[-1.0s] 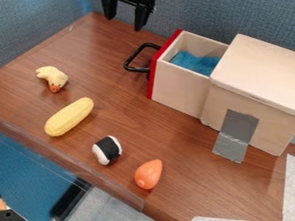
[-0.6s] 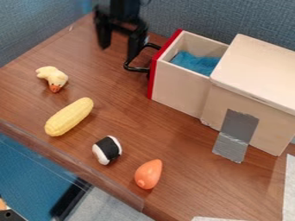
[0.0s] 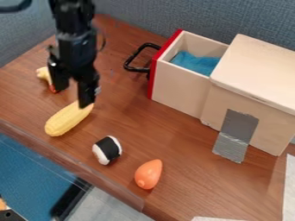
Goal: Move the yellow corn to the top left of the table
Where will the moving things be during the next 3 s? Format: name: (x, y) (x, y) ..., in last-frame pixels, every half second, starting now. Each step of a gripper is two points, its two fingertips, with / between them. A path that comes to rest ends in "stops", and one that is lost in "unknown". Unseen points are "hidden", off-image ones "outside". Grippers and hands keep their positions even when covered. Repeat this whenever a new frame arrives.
yellow corn: (69, 117) (67, 116) (65, 114) (69, 104) (81, 62) (89, 41) (89, 42)
black robot gripper: (60, 91)/(84, 108) (47, 104)/(69, 123) (47, 110)/(65, 123) (53, 101)/(69, 110) (66, 60)/(83, 66) (76, 42)/(93, 46) (77, 44)/(93, 48)

